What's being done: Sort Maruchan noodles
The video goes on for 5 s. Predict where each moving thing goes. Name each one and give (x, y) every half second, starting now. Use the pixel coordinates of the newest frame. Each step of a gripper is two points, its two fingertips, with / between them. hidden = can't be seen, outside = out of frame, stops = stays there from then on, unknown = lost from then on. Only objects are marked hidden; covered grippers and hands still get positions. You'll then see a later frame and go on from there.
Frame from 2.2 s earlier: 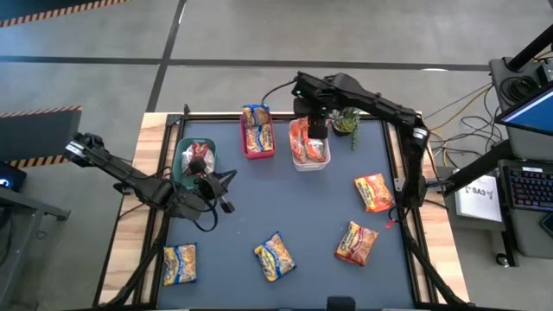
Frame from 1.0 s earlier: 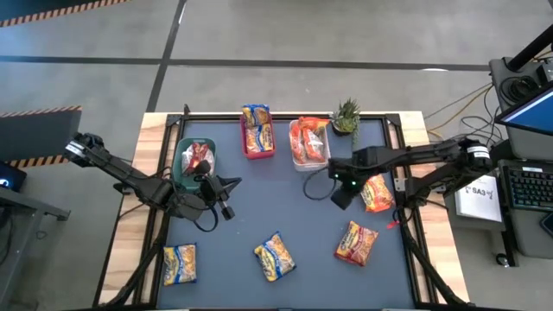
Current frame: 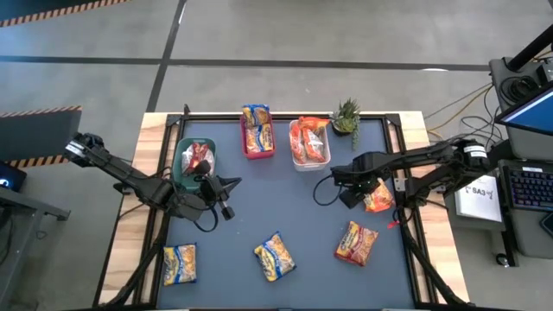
orange ramen packet: (375, 194) (361, 196) (347, 199) (319, 201) (312, 201) (306, 203) (300, 204) stops
robot's left gripper: (241, 179)/(241, 179) (241, 179)/(241, 179) (241, 179)/(241, 179) (241, 178)/(241, 178) (256, 187)/(256, 187) (282, 197)/(282, 197) (287, 205)/(287, 205) stops
robot's right gripper: (360, 196)/(365, 192) (362, 196)/(364, 194) (343, 199)/(343, 199) (296, 197)/(296, 197) (312, 196)/(312, 196) (331, 195)/(331, 195) (315, 199)/(315, 199) (319, 202)/(320, 201) (314, 208)/(320, 202) (310, 203)/(318, 197) (304, 201)/(312, 195)

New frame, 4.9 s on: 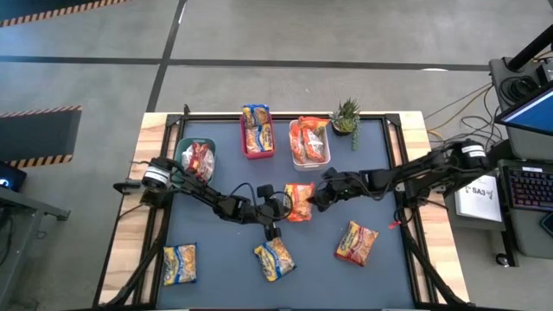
orange ramen packet: (299, 201) (298, 201) (298, 201) (298, 201) (298, 201) (298, 201) (297, 201) (298, 193) (313, 149) (317, 136) (317, 133)
robot's left gripper: (288, 209)/(288, 209) (288, 209)/(288, 209) (288, 209)/(288, 209) (288, 209)/(288, 209) (288, 209)/(288, 209) (288, 204)/(289, 211) (278, 198)/(279, 206) (267, 186)/(269, 195) (263, 177)/(265, 185) stops
robot's right gripper: (307, 200)/(315, 194) (297, 202)/(303, 196) (298, 201)/(302, 197) (298, 201)/(302, 197) (298, 200)/(302, 196) (298, 200)/(302, 196) (297, 199)/(300, 195) (297, 194)/(300, 191) (312, 154)/(316, 150) (327, 135)/(333, 131) (321, 135)/(328, 132)

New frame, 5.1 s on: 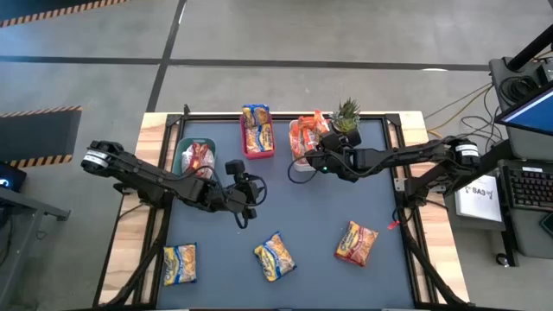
robot's left gripper: (261, 178)/(263, 185) (261, 178)/(264, 185) (261, 178)/(264, 185) (262, 174)/(264, 182) (261, 170)/(263, 178) (260, 171)/(262, 178) (259, 171)/(261, 178) (258, 171)/(260, 179) (289, 181)/(290, 190) (311, 173)/(312, 182) (307, 167)/(309, 175)
robot's right gripper: (321, 135)/(327, 132) (317, 140)/(323, 137) (313, 143)/(321, 139) (315, 140)/(325, 133) (304, 131)/(305, 131) (296, 139)/(296, 139) (305, 139)/(305, 139) (313, 136)/(313, 136) (321, 134)/(321, 134) (347, 144)/(347, 144) (336, 153)/(336, 153)

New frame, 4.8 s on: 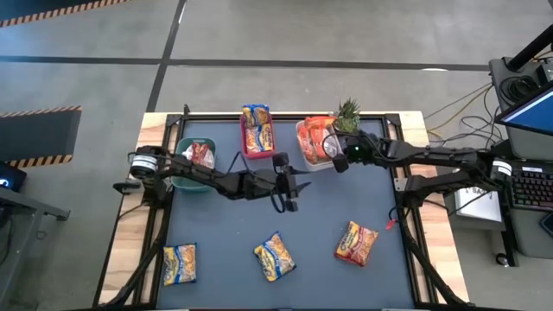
orange ramen packet: (321, 140) (316, 140) (316, 140) (315, 139) (310, 138) (308, 137) (311, 138) (312, 138) (311, 138) (310, 138) (306, 138)
white plastic basket: (319, 145) (313, 145) (312, 146) (311, 146) (308, 145) stops
robot's left gripper: (309, 173)/(311, 181) (303, 159)/(305, 169) (302, 158)/(304, 168) (304, 161)/(305, 166) (305, 164)/(306, 164) (306, 165)/(306, 166) stops
robot's right gripper: (341, 150)/(341, 150) (332, 155)/(333, 155) (330, 150)/(330, 150) (328, 147)/(328, 147) (313, 137)/(313, 137) (301, 137)/(301, 137) (304, 134)/(304, 134) (304, 134)/(304, 134) (304, 134)/(304, 134) (312, 136)/(312, 135) (314, 135)/(315, 135)

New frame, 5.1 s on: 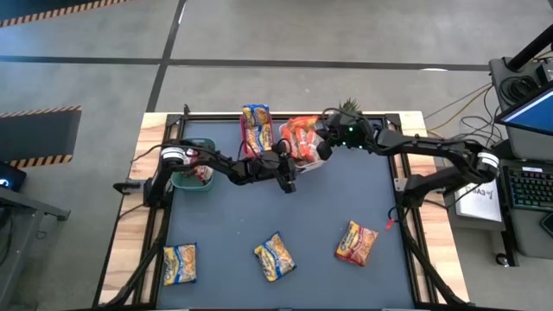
blue and yellow ramen packet: (275, 257) (275, 257) (275, 257) (275, 257) (275, 257) (275, 257) (273, 257) (267, 235) (263, 214) stops
robot's left gripper: (303, 162)/(305, 169) (305, 159)/(306, 166) (294, 159)/(295, 169) (267, 179)/(268, 189) (241, 217)/(241, 227) (238, 215)/(240, 226) (239, 216)/(241, 226) (241, 211)/(244, 221) (247, 216)/(250, 225) (256, 229)/(261, 237) (253, 229)/(262, 235)
robot's right gripper: (315, 132)/(315, 132) (323, 131)/(323, 131) (307, 159)/(307, 159) (289, 166)/(289, 166) (286, 183)/(286, 183) (278, 239)/(278, 239) (271, 259)/(271, 259) (262, 218)/(262, 218) (284, 213)/(284, 213) (289, 215)/(289, 215) (273, 217)/(273, 217)

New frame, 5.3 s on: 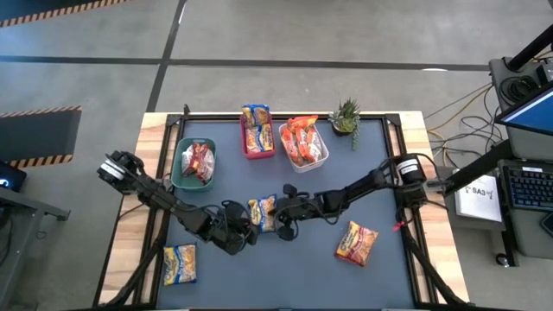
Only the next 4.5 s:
robot's left gripper: (249, 221)/(259, 227) (248, 216)/(258, 221) (250, 212)/(260, 215) (251, 209)/(261, 212) (256, 212)/(262, 215) (256, 206)/(261, 208) (255, 206)/(257, 208) (250, 207)/(258, 212) (247, 212)/(256, 216) (254, 211)/(260, 213)
robot's right gripper: (268, 214)/(268, 214) (275, 214)/(275, 214) (276, 213)/(276, 213) (277, 213)/(277, 213) (276, 212)/(276, 212) (281, 206)/(281, 206) (285, 204)/(285, 204) (278, 208)/(278, 208) stops

